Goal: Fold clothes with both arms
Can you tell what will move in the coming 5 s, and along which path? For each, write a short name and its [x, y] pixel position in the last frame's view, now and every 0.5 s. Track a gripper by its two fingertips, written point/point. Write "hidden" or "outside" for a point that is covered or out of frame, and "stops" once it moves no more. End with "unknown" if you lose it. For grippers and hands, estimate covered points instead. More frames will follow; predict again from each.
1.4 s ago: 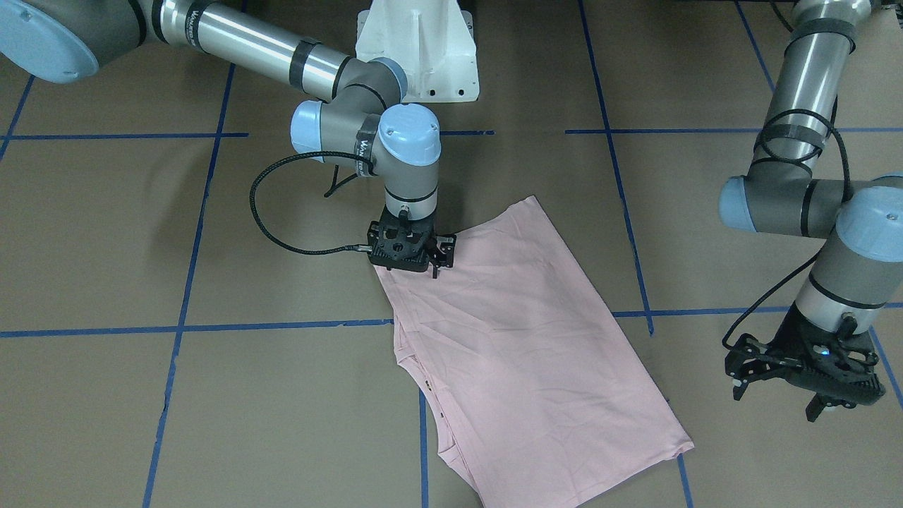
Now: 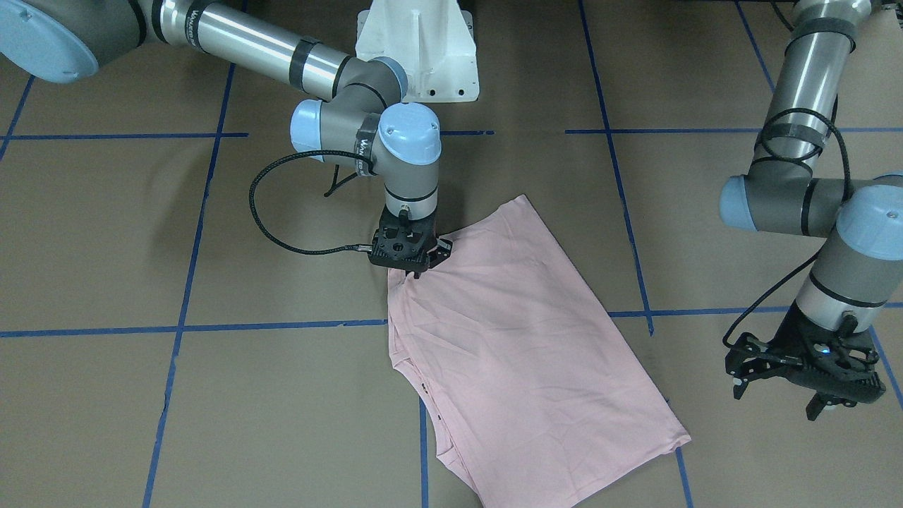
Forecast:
pink shirt: [526, 356] [501, 337] [477, 319] [452, 300] [445, 285] [442, 274] stops
robot's left gripper: [806, 416]/[738, 396] [799, 412]/[732, 392] [778, 402]/[714, 382] [754, 387]/[692, 369] [651, 307]/[597, 294] [558, 190]/[518, 186] [511, 146]/[489, 150] [502, 133]/[484, 137] stops
robot's right gripper: [419, 276]/[409, 274] [417, 272]/[415, 272] [379, 243]/[377, 243] [366, 195]/[364, 195] [375, 169]/[373, 168] [378, 160]/[377, 159] stops

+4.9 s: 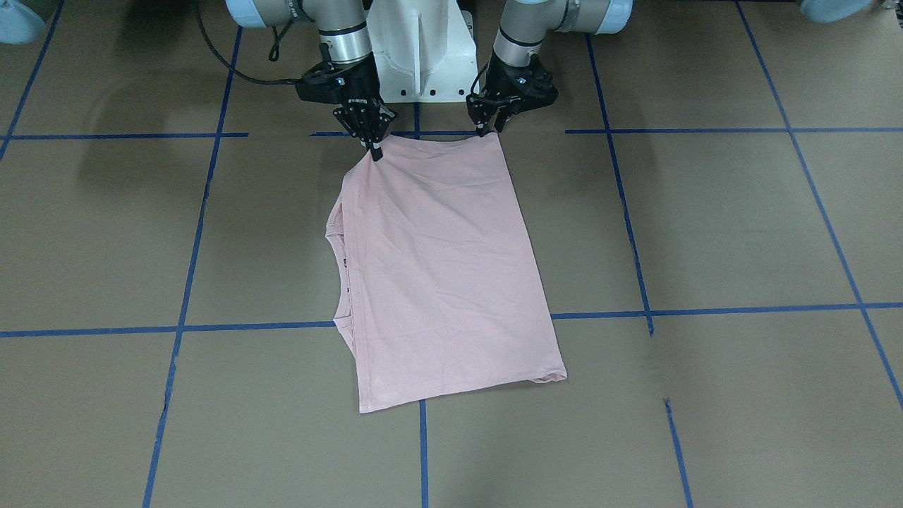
pink shirt: [442, 274] [442, 274] [442, 274] [438, 264] [430, 244] [423, 225] [418, 221] [416, 224] [416, 236] [418, 252] [419, 260]
robot's left gripper: [496, 131]/[479, 135] [498, 134]/[481, 139] [499, 137]/[484, 141] [495, 139]/[488, 141] [490, 137]/[490, 137] [492, 101]/[492, 101] [489, 71]/[488, 71] [495, 119]/[495, 119] [506, 193]/[506, 193] [560, 295]/[547, 295] [592, 294]/[537, 286]
robot's right gripper: [378, 160]/[376, 160] [378, 160]/[376, 160] [377, 161]/[376, 160] [377, 161]/[376, 160] [375, 161]/[373, 161] [365, 130]/[363, 129] [354, 91]/[352, 91] [360, 120]/[359, 120] [366, 203]/[364, 202] [384, 316]/[357, 308] [370, 335]/[315, 324]

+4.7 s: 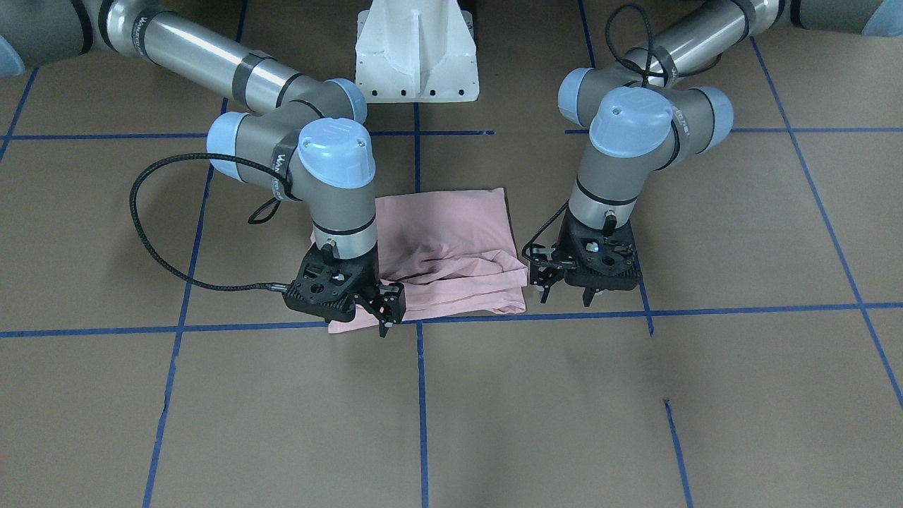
robot's left gripper: [582, 302]/[545, 299] [608, 273]/[552, 261] [755, 236]/[689, 215] outside/[895, 189] outside outside outside outside outside stops
robot's right gripper: [383, 332]/[336, 320] [328, 329]/[268, 321] [96, 315]/[16, 325] outside outside outside stops

